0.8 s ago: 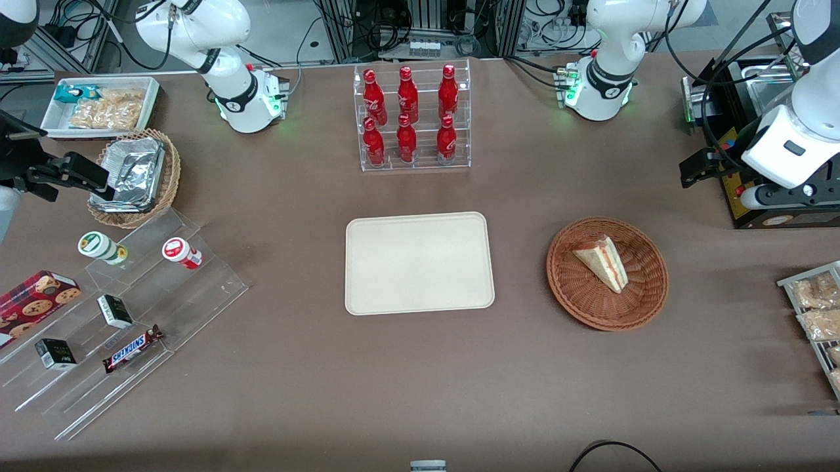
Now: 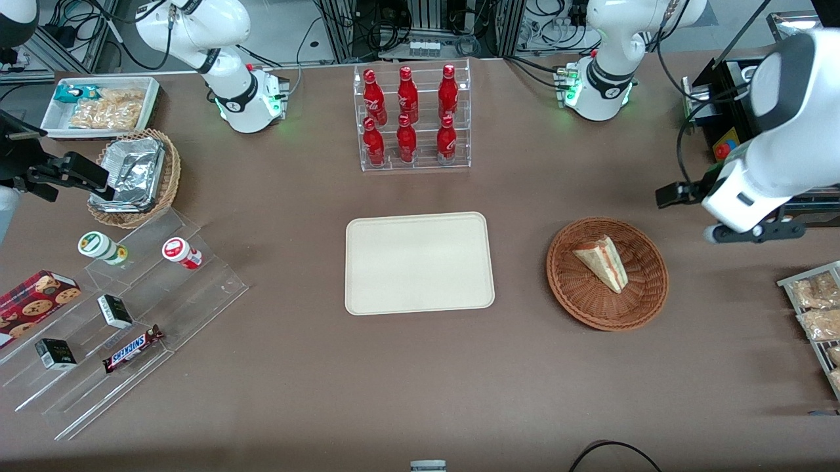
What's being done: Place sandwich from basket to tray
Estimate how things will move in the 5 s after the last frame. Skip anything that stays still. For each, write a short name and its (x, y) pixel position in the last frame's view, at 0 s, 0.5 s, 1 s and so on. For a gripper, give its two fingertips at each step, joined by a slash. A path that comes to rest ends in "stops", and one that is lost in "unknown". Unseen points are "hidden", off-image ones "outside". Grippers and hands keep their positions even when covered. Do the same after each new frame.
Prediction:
triangular sandwich: (602, 264) (602, 264) (602, 264) (602, 264) (602, 264) (602, 264) (603, 264) (603, 263) (589, 262) (547, 268) (507, 274)
gripper: (661, 204)/(710, 200) (638, 224)/(682, 221) (611, 243)/(649, 232) (602, 251)/(631, 230) (595, 261)/(619, 238) (590, 266)/(612, 242) (593, 258)/(604, 248) (603, 251)/(609, 248) (591, 246)/(597, 245) (542, 250)/(548, 249) (508, 261)/(514, 260)

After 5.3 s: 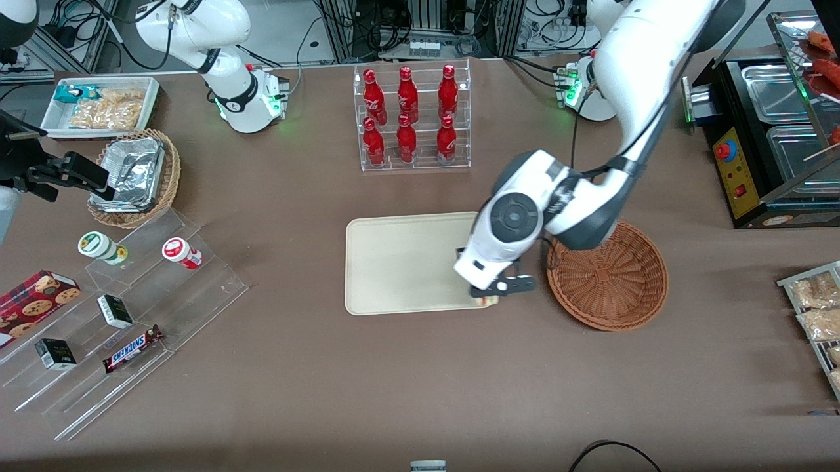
triangular sandwich: (483, 275) (436, 266) (424, 268) (419, 267) stops
gripper: (483, 259)/(489, 258) (432, 252)/(438, 251) (421, 258)/(427, 257) (413, 250)/(419, 249) (410, 251)/(425, 249) (403, 251)/(440, 246) (437, 243)/(479, 234) (509, 256)/(551, 238) (570, 249)/(615, 235) (600, 222)/(648, 212) (646, 192)/(697, 187)

